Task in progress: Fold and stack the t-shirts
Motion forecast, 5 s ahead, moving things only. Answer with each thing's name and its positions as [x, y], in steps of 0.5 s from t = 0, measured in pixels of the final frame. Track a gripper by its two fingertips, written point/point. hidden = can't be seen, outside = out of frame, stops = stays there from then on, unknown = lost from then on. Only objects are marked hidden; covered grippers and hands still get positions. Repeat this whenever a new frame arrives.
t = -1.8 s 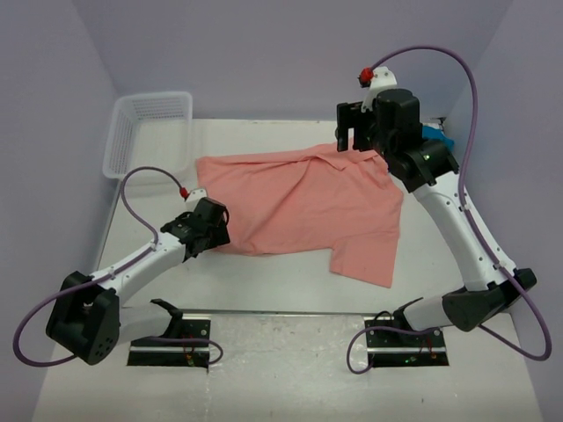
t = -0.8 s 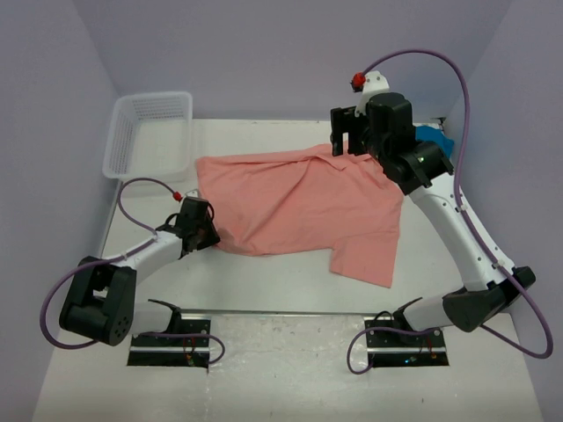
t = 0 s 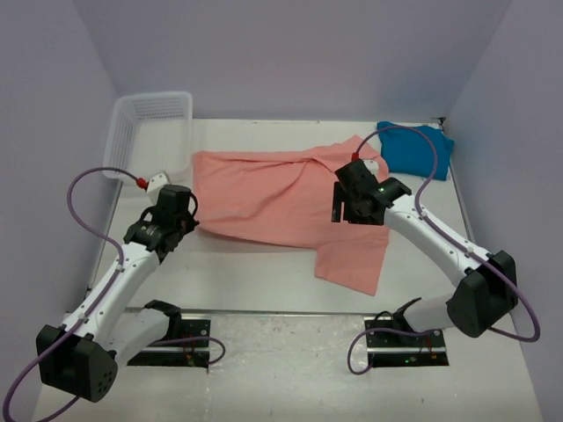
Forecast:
pink t-shirt: [299, 204] [283, 215] [285, 216] [285, 216] [285, 216] [285, 215] [284, 212] [285, 204] [292, 192] [298, 180] [310, 192]
robot's left gripper: [186, 220]/[186, 220] [160, 215]/[160, 215] [168, 216]/[168, 216] [171, 219]/[171, 219] [171, 219]/[171, 219] [173, 218]/[173, 218] [174, 218]/[174, 218] [172, 198]/[172, 198] [155, 162]/[155, 162] [115, 122]/[115, 122] [105, 104]/[105, 104]
robot's right gripper: [340, 217]/[367, 219] [340, 249]/[365, 252] [322, 296]/[345, 297] [328, 307]/[345, 310] [332, 309]/[342, 312] [333, 311]/[333, 311] [331, 270]/[331, 270] [366, 202]/[366, 202] [414, 132]/[414, 132] [486, 95]/[486, 95] [543, 90]/[543, 90]

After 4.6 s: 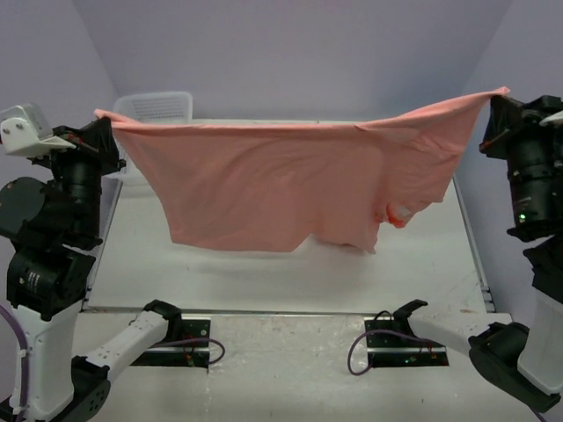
pink t-shirt: [299, 178] [312, 193] [321, 205] [304, 160] [325, 194] [327, 214] [335, 158] [332, 149] [321, 183] [309, 218] [308, 223]
robot's left gripper: [105, 116]/[105, 116] [108, 104]/[108, 104] [172, 125]/[172, 125] [152, 122]/[152, 122] [129, 123]/[129, 123] [198, 124]/[198, 124] [184, 115]/[184, 115] [136, 116]/[136, 116] [206, 117]/[206, 117] [212, 167]/[212, 167] [206, 162]/[206, 162]
robot's right gripper: [501, 92]/[501, 92] [538, 93]/[539, 93] [426, 74]/[426, 74] [450, 84]/[450, 84] [503, 105]/[504, 105] [415, 53]/[415, 53] [410, 69]/[410, 69] [519, 104]/[519, 104] [382, 63]/[383, 63] [366, 119]/[366, 119] [366, 129]/[366, 129]

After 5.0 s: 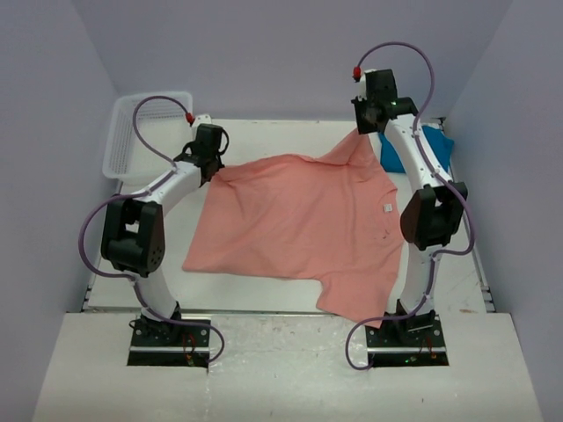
pink t-shirt: [308, 223] [306, 222] [305, 219] [302, 216] [299, 216] [299, 220] [299, 228] stops
robot's left gripper: [208, 163]/[208, 163] [190, 159]/[190, 159] [196, 147]/[196, 147] [195, 144]/[195, 144] [197, 147]/[197, 147] [201, 156]/[201, 156] [192, 171]/[192, 171] [192, 184]/[192, 184] [191, 192]/[191, 192] [183, 208]/[201, 201] [222, 171]/[246, 167]
robot's right gripper: [364, 128]/[364, 128] [377, 118]/[377, 118] [386, 118]/[386, 118] [390, 119]/[391, 119] [387, 132]/[387, 132] [383, 140]/[383, 140] [383, 163]/[383, 163] [385, 179]/[385, 179] [378, 199]/[378, 199] [378, 200]/[384, 201] [366, 171]/[394, 175]

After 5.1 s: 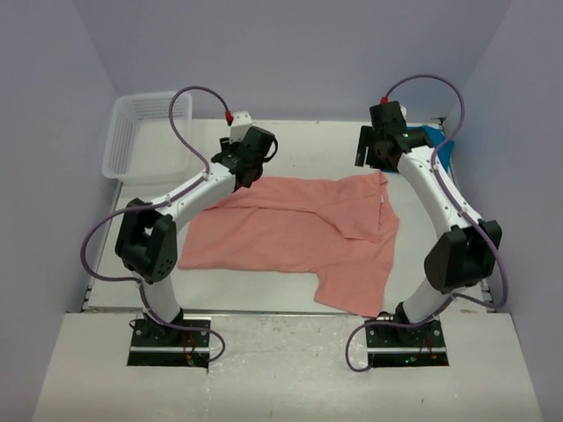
robot's left gripper: [229, 162]/[244, 160] [213, 171]/[221, 170] [219, 174]/[228, 173] [214, 177]/[223, 176] [207, 182]/[216, 180] [203, 180]/[212, 178] [203, 178]/[215, 175] [201, 152]/[227, 147] [246, 171]/[246, 171] [245, 186]/[245, 186] [243, 183]/[243, 183]
robot's right gripper: [364, 164]/[389, 167] [372, 176]/[386, 179] [370, 179]/[381, 181] [378, 184]/[379, 184] [378, 184]/[378, 184] [386, 183]/[386, 183] [389, 180]/[394, 181] [390, 152]/[408, 157] [352, 181]/[352, 181] [324, 199]/[324, 199] [323, 204]/[323, 204]

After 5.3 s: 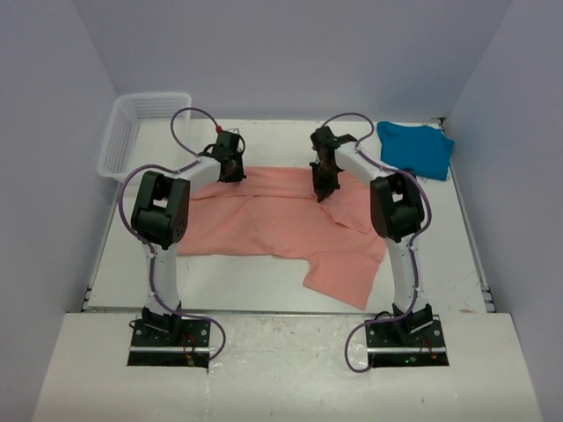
robot's left gripper: [239, 179]/[239, 179] [241, 172]/[241, 172] [241, 171]/[241, 171] [231, 172]/[253, 170] [232, 176]/[260, 172] [233, 208]/[261, 206] [234, 212]/[261, 210] [233, 210]/[260, 210] [234, 213]/[261, 212] [229, 220]/[256, 218] [207, 241]/[234, 233]
robot's right gripper: [320, 200]/[320, 200] [319, 189]/[319, 189] [329, 164]/[329, 164] [345, 179]/[358, 179] [347, 267]/[361, 269] [356, 298]/[367, 301] [352, 297]/[360, 301] [346, 297]/[352, 302] [339, 295]/[340, 297] [348, 293]/[348, 293] [347, 279]/[347, 279]

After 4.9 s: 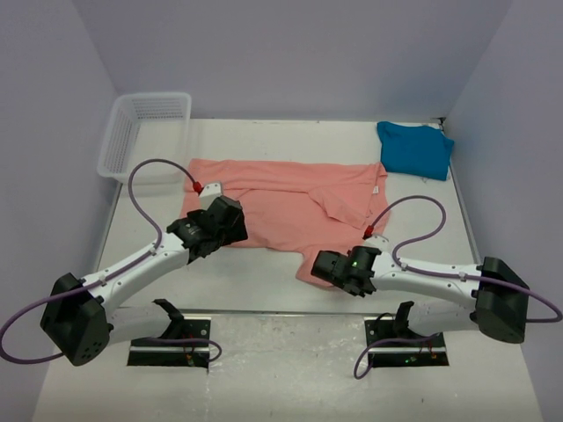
robot's left gripper: [211, 236]/[240, 230] [181, 245]/[201, 231] [170, 248]/[187, 234] [163, 246]/[175, 235] [167, 247]/[178, 237] [176, 241]/[176, 241] [176, 241]/[176, 241] [179, 244]/[179, 244] [176, 241]/[176, 241] [175, 236]/[175, 236] [170, 229]/[170, 229]
robot's right gripper: [350, 282]/[350, 282] [342, 280]/[342, 280] [342, 281]/[342, 281] [343, 281]/[343, 281] [345, 282]/[345, 282] [347, 284]/[347, 284] [353, 283]/[353, 283] [351, 285]/[351, 285] [364, 254]/[364, 254] [395, 231]/[395, 231] [391, 223]/[391, 223]

